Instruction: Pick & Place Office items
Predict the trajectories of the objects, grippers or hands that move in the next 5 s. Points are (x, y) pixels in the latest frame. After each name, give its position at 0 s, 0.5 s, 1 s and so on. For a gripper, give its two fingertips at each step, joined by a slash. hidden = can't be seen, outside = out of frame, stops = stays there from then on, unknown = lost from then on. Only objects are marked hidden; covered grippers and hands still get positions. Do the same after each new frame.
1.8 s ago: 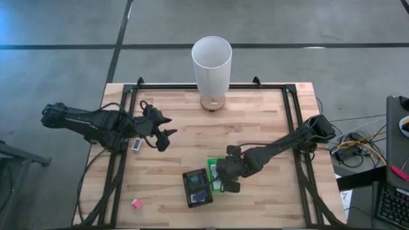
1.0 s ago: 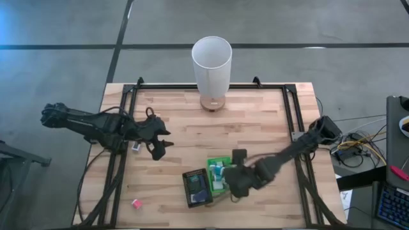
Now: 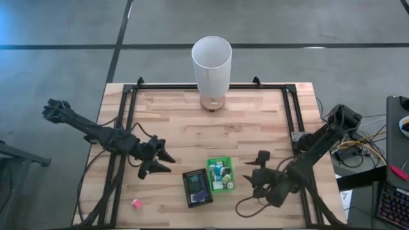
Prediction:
robot's left gripper: (175, 163)/(171, 171) (176, 157)/(175, 164) (160, 167)/(164, 171) (148, 184)/(153, 188) (137, 186)/(141, 194) (135, 191)/(137, 201) (133, 196)/(130, 207) (138, 197)/(134, 208) stops
robot's right gripper: (243, 174)/(245, 163) (235, 162)/(236, 151) stops

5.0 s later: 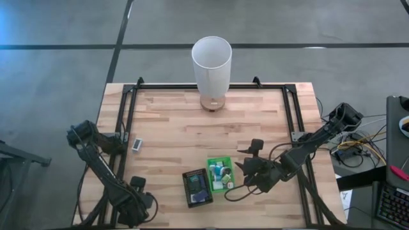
small pink sharpener: hidden hidden hidden hidden hidden hidden (157, 186) (171, 183) (178, 181) (183, 181) (187, 180)
robot's left gripper: (137, 197)/(134, 208) (138, 199)/(134, 210) (139, 199)/(134, 209) (140, 198)/(136, 208) (138, 200)/(137, 206) (142, 195)/(141, 201) (159, 183)/(160, 190) (173, 180)/(174, 187) (182, 180)/(182, 187) (188, 179)/(188, 185) (189, 181)/(188, 187)
robot's right gripper: (235, 161)/(237, 151) (235, 161)/(237, 151) (235, 161)/(237, 151) (235, 161)/(238, 151) (235, 161)/(238, 151) (235, 161)/(238, 151) (235, 163)/(238, 153) (228, 171)/(228, 161) (221, 181)/(218, 172) (211, 181)/(209, 173) (204, 182)/(201, 176)

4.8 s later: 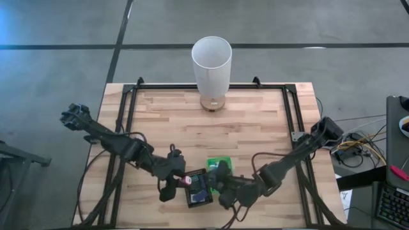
small pink sharpener: (187, 180) (187, 179) (188, 179) (195, 183) (198, 184) (200, 184) (201, 187) stops
robot's left gripper: (189, 180)/(189, 186) (187, 176)/(187, 182) (188, 180)/(188, 185) (197, 184)/(197, 189) (198, 184)/(198, 190) (202, 186)/(201, 191) stops
robot's right gripper: (206, 182)/(203, 175) (204, 182)/(201, 176) (203, 185)/(200, 179) (203, 187)/(200, 180) (203, 190)/(199, 182) (202, 191)/(199, 183) (201, 193)/(198, 185) (201, 195)/(197, 187) (201, 195)/(196, 187) (198, 190)/(196, 186) (199, 187)/(197, 183)

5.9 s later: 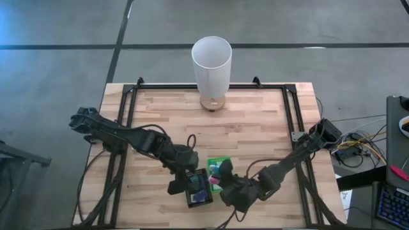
small pink sharpener: (213, 180) hidden hidden hidden (222, 183) stops
robot's left gripper: (196, 174)/(193, 190) (194, 160)/(193, 177) (189, 155)/(190, 172) (189, 157)/(190, 173) (189, 157)/(190, 173) (169, 151)/(172, 166) (140, 144)/(145, 158) (137, 149)/(149, 156) (132, 150)/(146, 152) (133, 149)/(147, 151) (144, 150)/(158, 152)
robot's right gripper: (214, 180)/(212, 176) (218, 178)/(217, 173) (221, 181)/(220, 176) (221, 184)/(220, 173) (226, 180)/(223, 166) (241, 160)/(243, 146) (251, 150)/(259, 138) (249, 145)/(258, 133) (241, 145)/(250, 132) stops

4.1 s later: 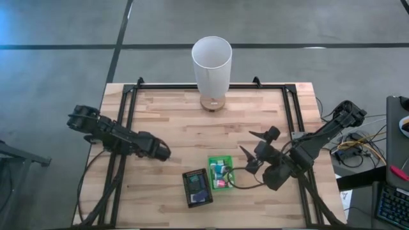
robot's left gripper: (132, 150)/(146, 152) (134, 149)/(147, 151) (147, 149)/(160, 153) (151, 150)/(158, 161) (151, 146)/(156, 159) (148, 144)/(146, 158) (145, 139)/(141, 152) (141, 131)/(136, 143) (140, 136)/(135, 149) stops

